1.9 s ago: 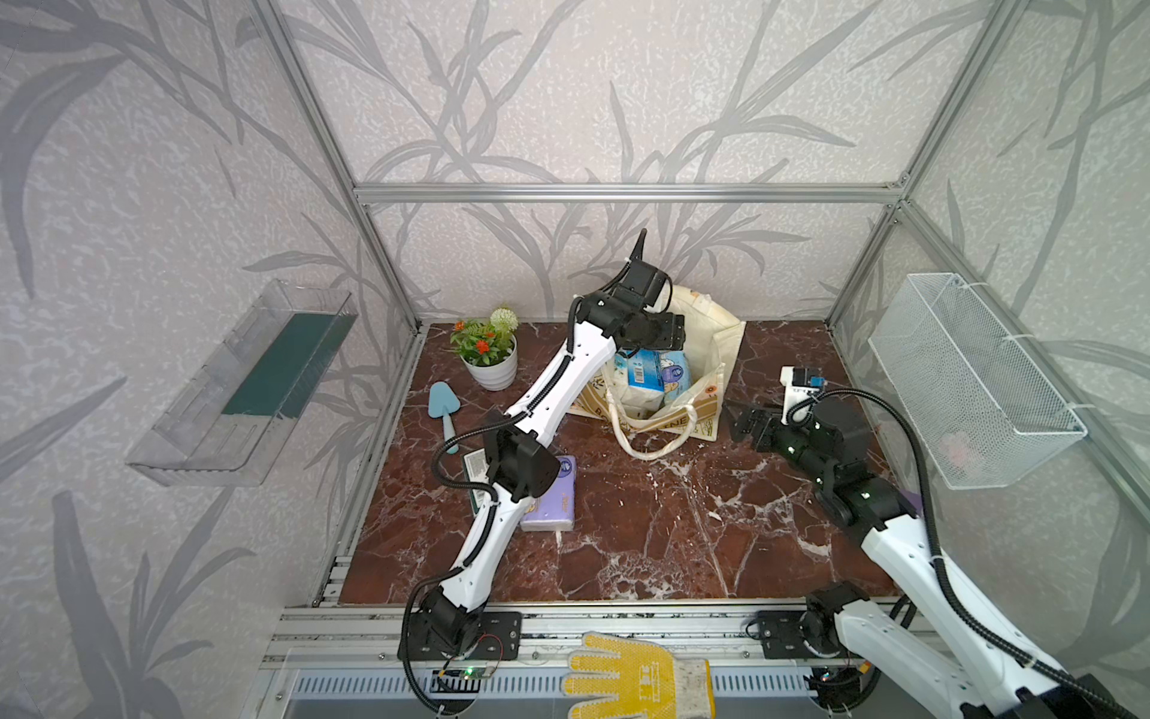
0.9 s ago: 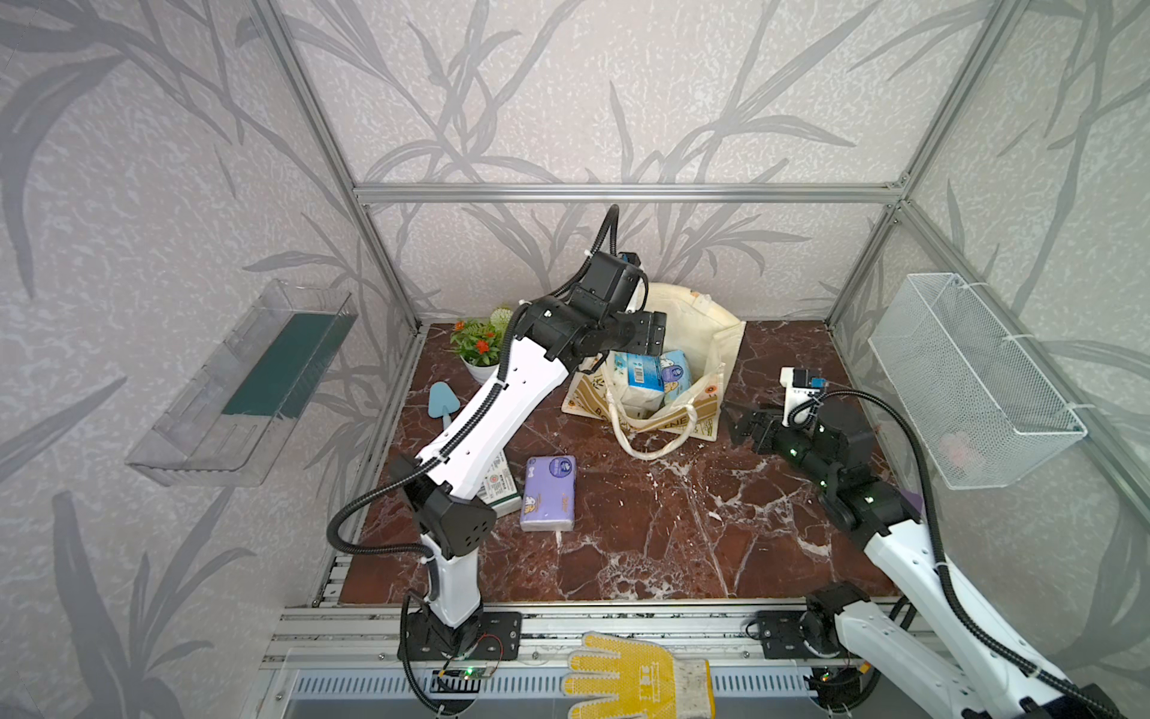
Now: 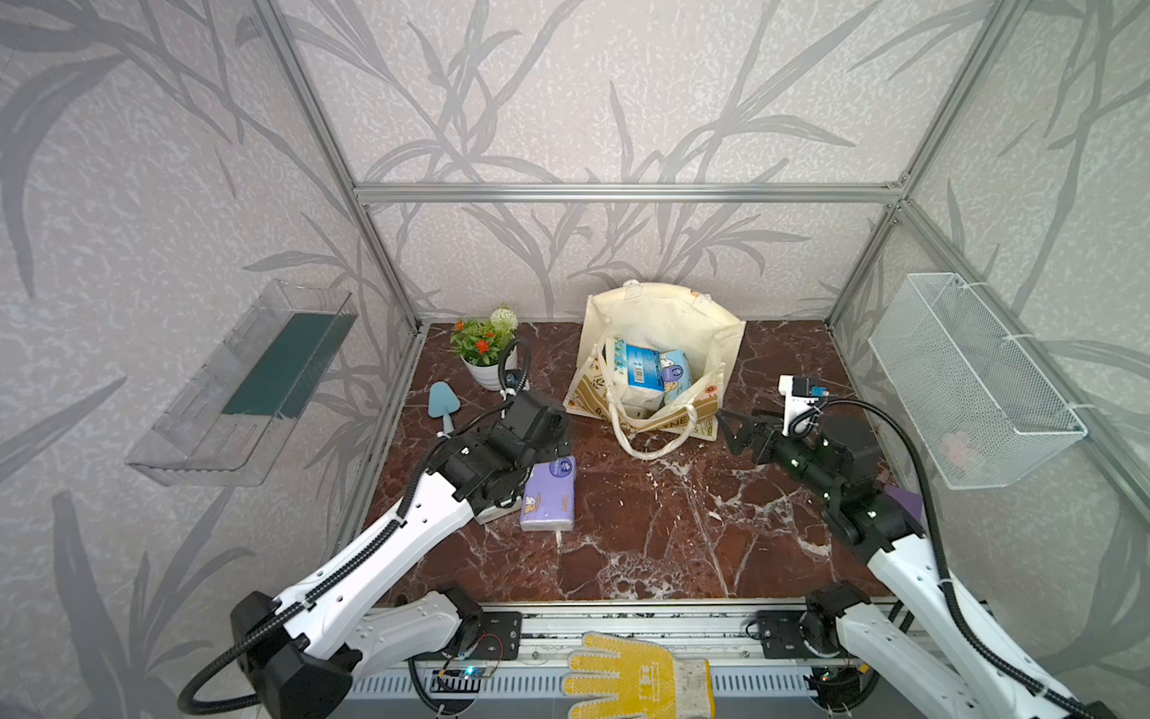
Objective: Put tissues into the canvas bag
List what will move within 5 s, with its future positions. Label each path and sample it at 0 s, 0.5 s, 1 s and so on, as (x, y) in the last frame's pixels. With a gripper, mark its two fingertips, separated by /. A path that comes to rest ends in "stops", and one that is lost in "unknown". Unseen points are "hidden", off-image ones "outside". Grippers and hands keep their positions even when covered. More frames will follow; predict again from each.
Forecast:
purple tissue pack: (548, 493) (548, 493) (548, 493) (548, 493) (560, 494) (581, 496) (595, 498) stops
left gripper: (568, 421)/(568, 457) (570, 448)/(569, 485) (572, 464)/(573, 502) (572, 461)/(575, 495) (580, 462)/(582, 493) (591, 465)/(591, 494) (595, 469)/(593, 496) (591, 476)/(586, 502) (596, 481)/(587, 503) (599, 487)/(589, 506) (603, 489)/(591, 505)
right gripper: (717, 413)/(733, 451) (720, 429)/(734, 467) (718, 446)/(731, 483) (709, 465)/(721, 500) (705, 472)/(716, 506) (689, 487)/(700, 520) (664, 502)/(673, 533) (637, 504)/(641, 533) (613, 507)/(625, 530) stops

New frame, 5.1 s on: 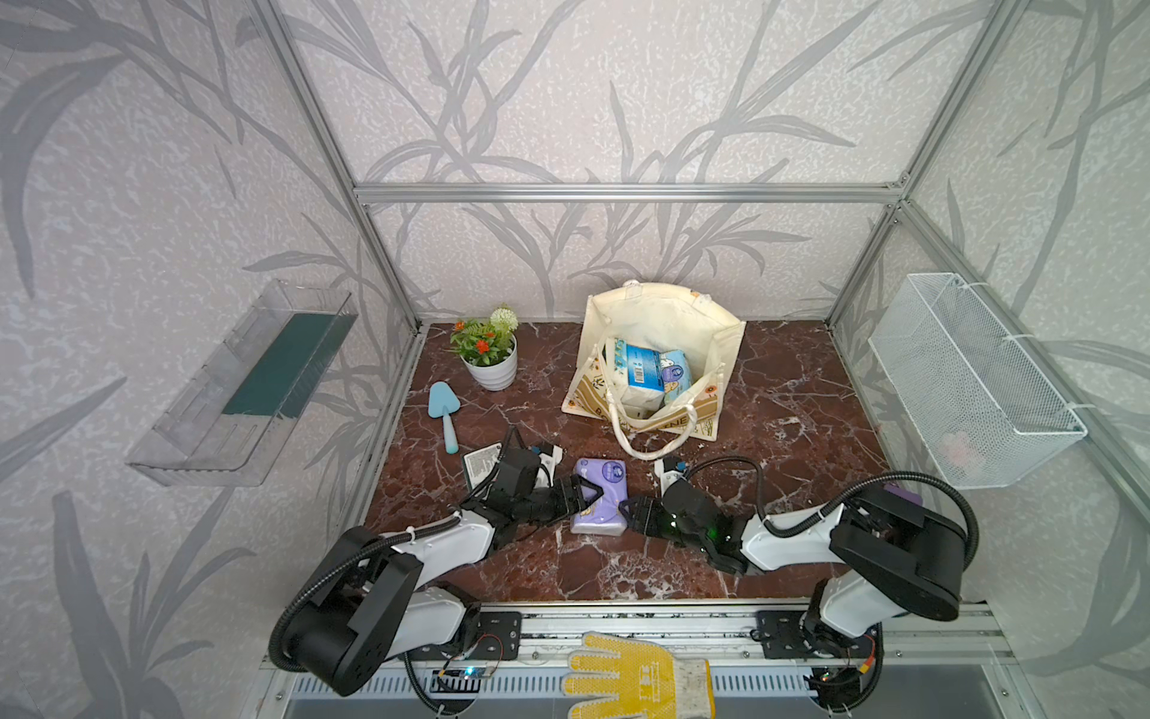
purple tissue pack: (598, 496) (602, 494) (606, 491) (600, 485) (591, 473) (577, 435) (579, 375) (597, 313) (637, 308) (660, 336) (671, 358)
left gripper: (604, 489)/(591, 505) (606, 487)/(593, 503) (606, 484)/(593, 502) (600, 478)/(588, 496) (591, 467)/(580, 484) (579, 431)/(568, 449) (580, 374)/(568, 394) (595, 315)/(582, 336) (636, 305)/(623, 323) (662, 327)/(650, 343) (673, 346)/(662, 359)
right gripper: (618, 505)/(631, 527) (622, 503)/(632, 527) (625, 500)/(634, 525) (622, 487)/(634, 516) (615, 487)/(632, 516) (606, 472)/(630, 501) (614, 442)/(640, 473) (636, 412)/(661, 448) (661, 405)/(685, 444) (693, 397)/(713, 438) (705, 396)/(723, 437)

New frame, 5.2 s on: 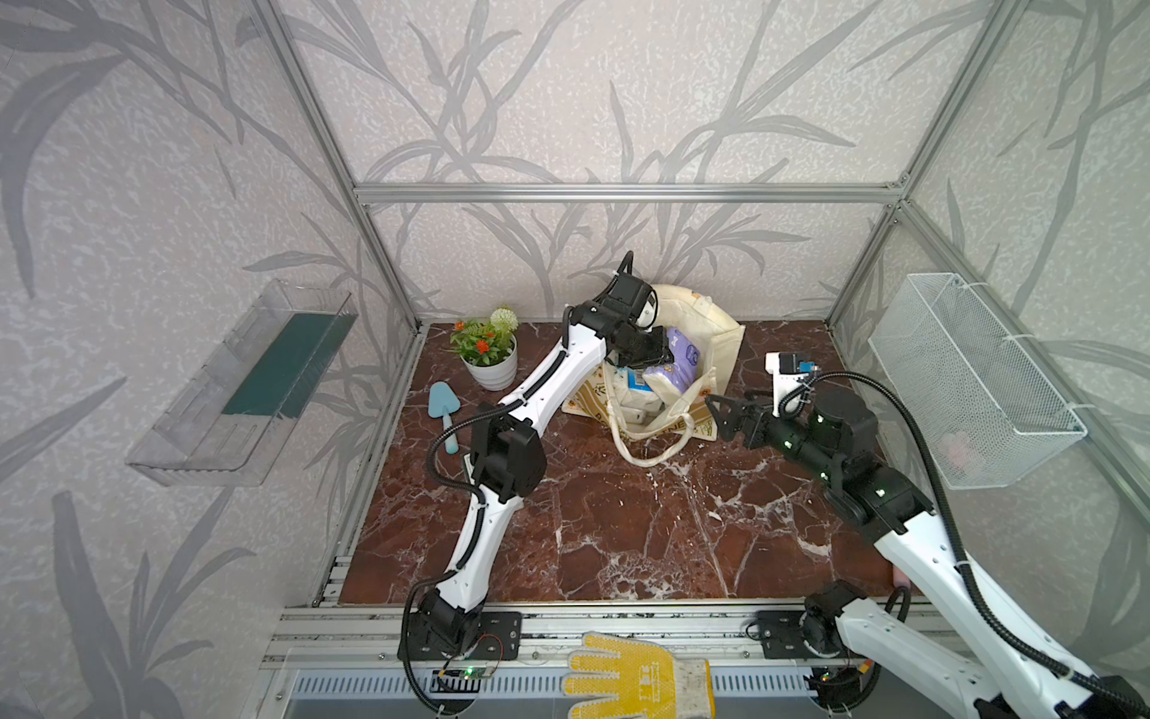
white and green tissue pack: (492, 484) (492, 484) (492, 484) (492, 484) (492, 484) (492, 484) (492, 484) (493, 484) (504, 478) (517, 469) (518, 469)
left gripper: (674, 352)/(663, 365) (672, 354)/(661, 367) (670, 329)/(671, 357) (670, 311)/(668, 345) (656, 304)/(653, 345) (595, 333)/(594, 375) (519, 399)/(520, 430) (500, 438)/(499, 463) (508, 440)/(512, 466) (518, 431)/(529, 457) (501, 441)/(514, 462)
right gripper: (704, 397)/(722, 439) (704, 399)/(722, 440) (710, 398)/(726, 441) (712, 401)/(728, 444) (710, 404)/(727, 447) (700, 408)/(721, 450) (655, 421)/(681, 461) (611, 435)/(639, 470) (580, 448)/(603, 480) (552, 460)/(569, 490) (529, 457)/(543, 486)

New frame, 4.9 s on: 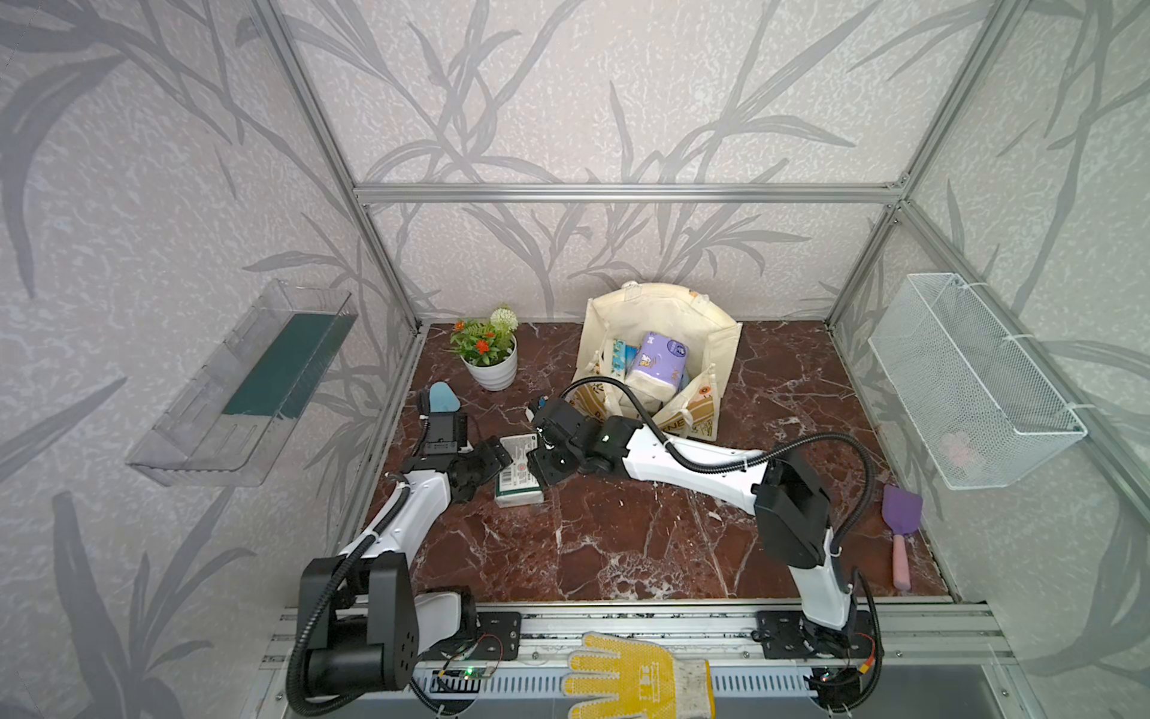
white and green tissue pack: (517, 469) (519, 469) (529, 464) (535, 460) (532, 461) (529, 462) (527, 460) (524, 459) (518, 451) (514, 428) (545, 371)
right gripper: (528, 457)/(543, 485) (532, 462)/(543, 487) (539, 458)/(546, 484) (540, 454)/(548, 481) (531, 451)/(540, 477) (524, 447)/(533, 474) (524, 447)/(530, 470) (523, 446)/(527, 467) (518, 441)/(523, 459) (514, 424)/(523, 439) (545, 372)/(558, 388)

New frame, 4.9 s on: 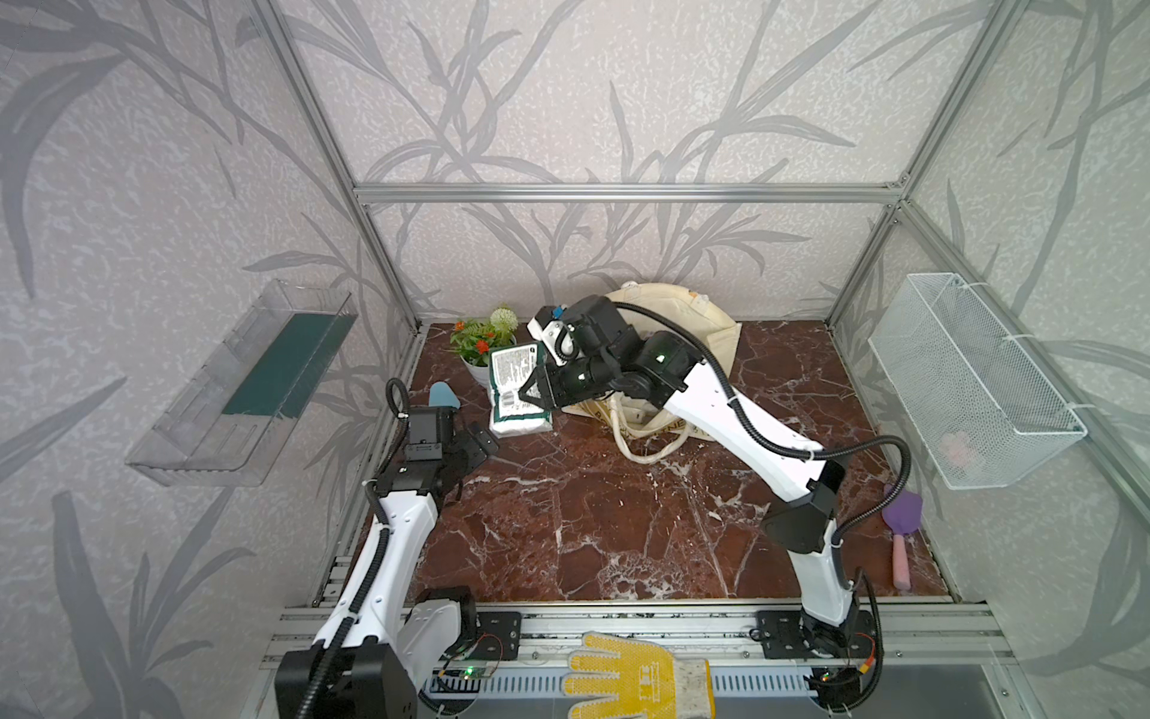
white and green tissue pack: (519, 390) (616, 320) (652, 343) (650, 359) (660, 359) stops
right gripper: (519, 390)/(532, 404) (616, 324)/(631, 342) (652, 342)/(663, 356) (644, 334)/(653, 351) (666, 313)/(667, 344) (722, 432)/(729, 455) (730, 444)/(734, 471) (729, 438)/(733, 465) stops

